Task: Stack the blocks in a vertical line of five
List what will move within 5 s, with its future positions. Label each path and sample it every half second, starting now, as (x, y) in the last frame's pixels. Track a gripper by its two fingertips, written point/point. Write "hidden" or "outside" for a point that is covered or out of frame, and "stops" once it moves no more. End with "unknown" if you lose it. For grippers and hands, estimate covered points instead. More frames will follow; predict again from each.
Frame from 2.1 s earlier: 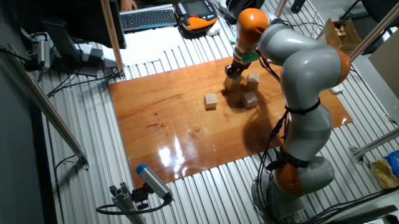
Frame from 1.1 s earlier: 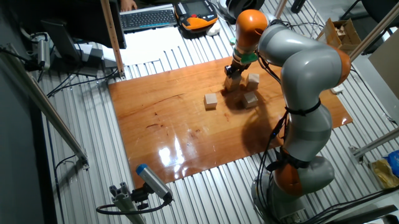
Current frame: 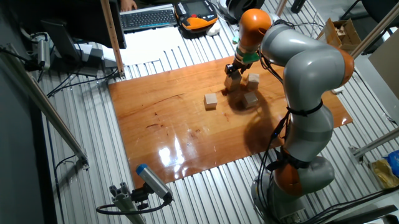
gripper: (228, 75)/(240, 72) (230, 72)/(239, 70) (233, 72)/(238, 71) (235, 71)/(236, 71) (234, 71)/(234, 71) (226, 73)/(226, 73) (217, 79)/(217, 79) (213, 83)/(213, 83) (212, 85)/(212, 85) (210, 89)/(210, 89) (209, 91)/(209, 91)

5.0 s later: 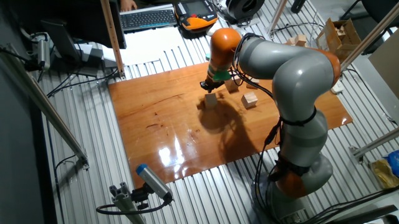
gripper: (209, 91)/(209, 91) (209, 91)/(209, 91) (205, 91)/(212, 90) (202, 90)/(215, 90) (201, 93)/(216, 91) (201, 93)/(217, 92) (202, 95)/(218, 93) (203, 95)/(218, 93) (204, 96)/(216, 95) stops

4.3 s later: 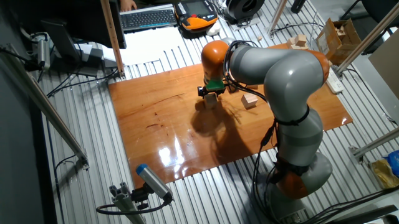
wooden cube block: (211, 101) (211, 101) (211, 101) (211, 101) (211, 101) (211, 101) (211, 101) (212, 98) (215, 91) (217, 87) (220, 84)
gripper: (204, 96)/(216, 95) (204, 98)/(216, 96) (205, 99)/(217, 98) (205, 99)/(217, 98) (205, 100)/(217, 98) (205, 100)/(216, 99) (206, 100)/(215, 99) (207, 96)/(217, 95) (208, 90)/(218, 88) (212, 84)/(222, 82) (215, 80)/(225, 80)

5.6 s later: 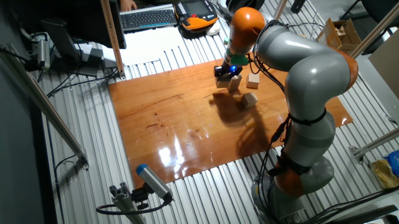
wooden cube block: (223, 81) (226, 80) (228, 78) (231, 77) (233, 76) (234, 74) (235, 73) (235, 73) (237, 73) stops
gripper: (218, 79)/(228, 79) (221, 79)/(231, 77) (223, 78)/(233, 77) (226, 77)/(235, 75) (228, 76)/(237, 74) (229, 75)/(239, 72) (229, 74)/(239, 72) (230, 74)/(239, 71) (231, 74)/(240, 71) stops

